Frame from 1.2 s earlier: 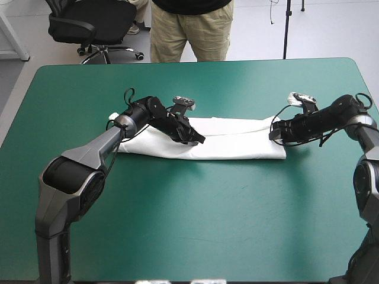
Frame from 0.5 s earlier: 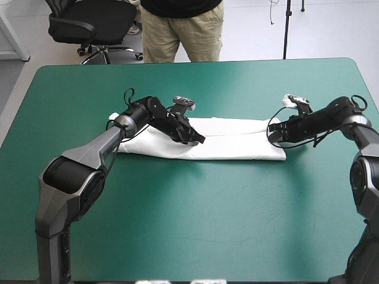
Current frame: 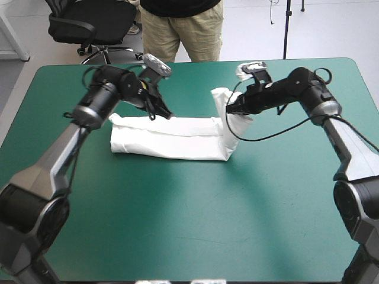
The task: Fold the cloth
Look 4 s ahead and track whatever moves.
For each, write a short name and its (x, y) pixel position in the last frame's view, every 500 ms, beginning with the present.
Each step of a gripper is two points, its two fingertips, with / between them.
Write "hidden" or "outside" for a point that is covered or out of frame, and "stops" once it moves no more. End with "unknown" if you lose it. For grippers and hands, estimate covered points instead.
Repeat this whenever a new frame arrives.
white cloth: (182, 134) (169, 135) (155, 135) (155, 135) (155, 135) (155, 135) (194, 136) (254, 137) (287, 137)
left gripper: (171, 117)/(153, 120) (137, 113)/(114, 126) (103, 109)/(76, 133) (101, 109)/(74, 132) (101, 109)/(75, 132) (103, 110)/(76, 133) (104, 111)/(78, 133) stops
right gripper: (227, 109)/(230, 113) (169, 127)/(173, 131) (113, 143)/(118, 148) (148, 108)/(161, 112) (169, 108)/(181, 111) (182, 129)/(187, 132) (221, 134)/(225, 137) (276, 131)/(279, 135) (305, 130)/(308, 134)

